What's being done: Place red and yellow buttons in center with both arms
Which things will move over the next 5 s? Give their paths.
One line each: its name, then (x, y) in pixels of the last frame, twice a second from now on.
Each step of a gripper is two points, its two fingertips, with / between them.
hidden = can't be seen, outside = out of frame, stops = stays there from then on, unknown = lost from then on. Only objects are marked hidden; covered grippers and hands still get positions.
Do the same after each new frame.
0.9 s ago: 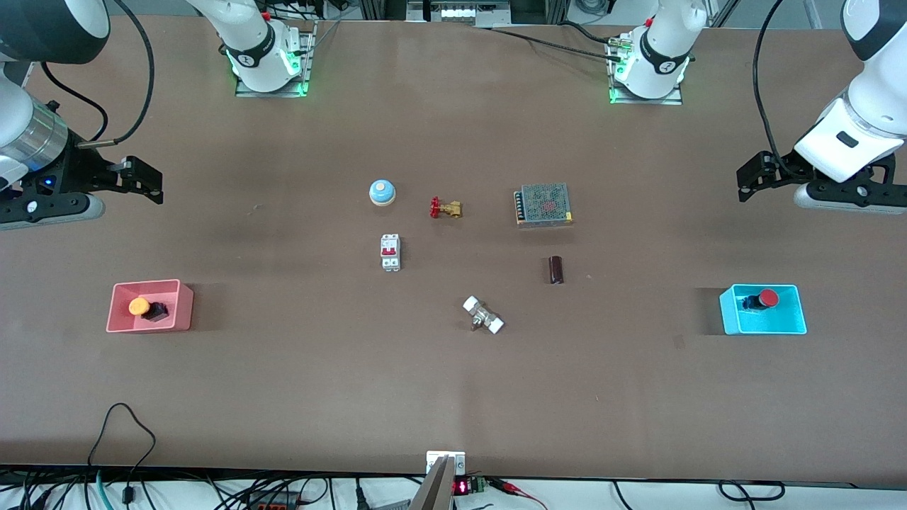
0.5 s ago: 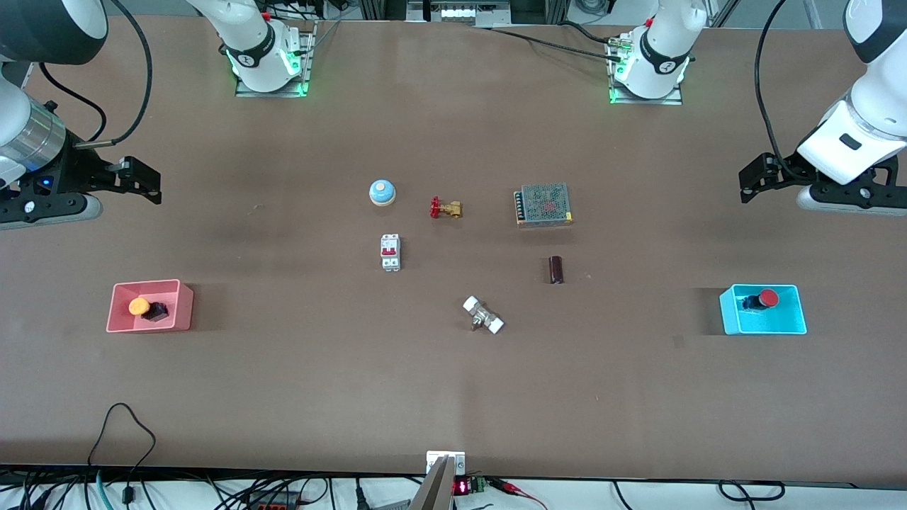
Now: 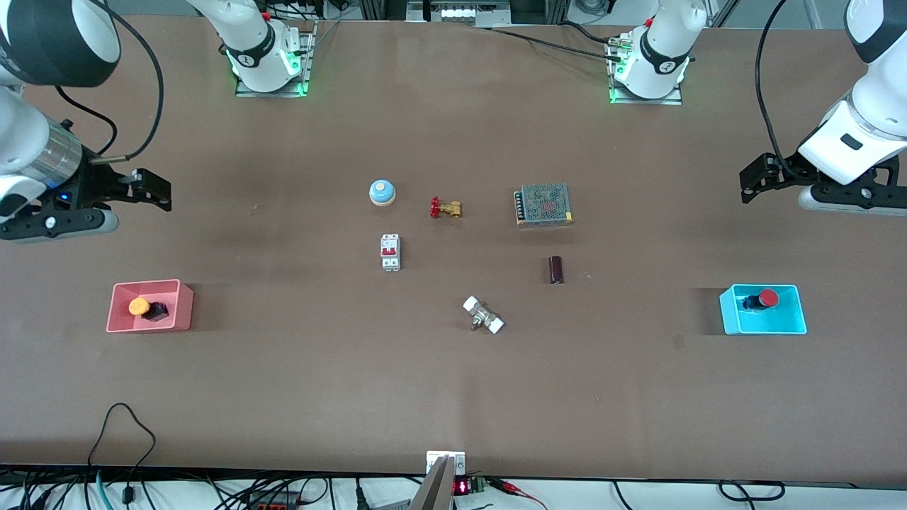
yellow push button: (147, 309) (147, 309) (147, 309) (147, 309) (147, 309) (147, 309) (147, 309) (147, 309) (147, 309) (149, 292) (224, 259)
red push button: (761, 299) (761, 299) (761, 299) (761, 299) (761, 299) (761, 299) (768, 304) (776, 283) (678, 242) (638, 238) (618, 235)
robot's left gripper: (745, 199)/(802, 203) (744, 197)/(800, 201) (740, 229)/(792, 231) (771, 289)/(817, 290) (753, 307)/(794, 308) (744, 302)/(773, 303) (754, 306)/(771, 307) (766, 284)/(785, 287) (666, 239)/(684, 241) (630, 237)/(646, 239) (611, 232)/(628, 234)
robot's right gripper: (111, 214)/(166, 207) (133, 237)/(184, 228) (103, 277)/(153, 266) (96, 315)/(143, 301) (104, 318)/(148, 305) (115, 316)/(157, 305) (122, 315)/(162, 304) (132, 314)/(158, 307) (138, 313)/(154, 308) (139, 297)/(156, 292) (209, 262)/(227, 259)

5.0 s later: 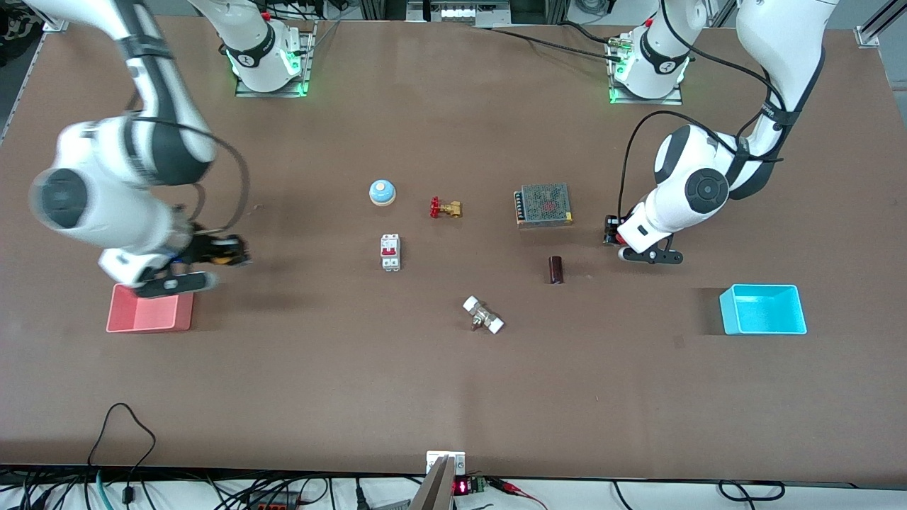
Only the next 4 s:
yellow push button: (231, 256) (281, 247) (312, 242) stops
robot's left gripper: (610, 232)/(629, 234) (611, 231)/(649, 234) (673, 244)/(721, 246) (744, 225)/(803, 231) (742, 220)/(801, 228) (755, 221)/(812, 225) (754, 200)/(812, 203) stops
robot's right gripper: (219, 260)/(236, 258) (293, 252)/(308, 250) (302, 246)/(317, 244) (302, 246)/(319, 244) (286, 254)/(324, 248) (219, 260)/(265, 256) (129, 232)/(180, 224) (116, 222)/(168, 214) (117, 219)/(169, 213)

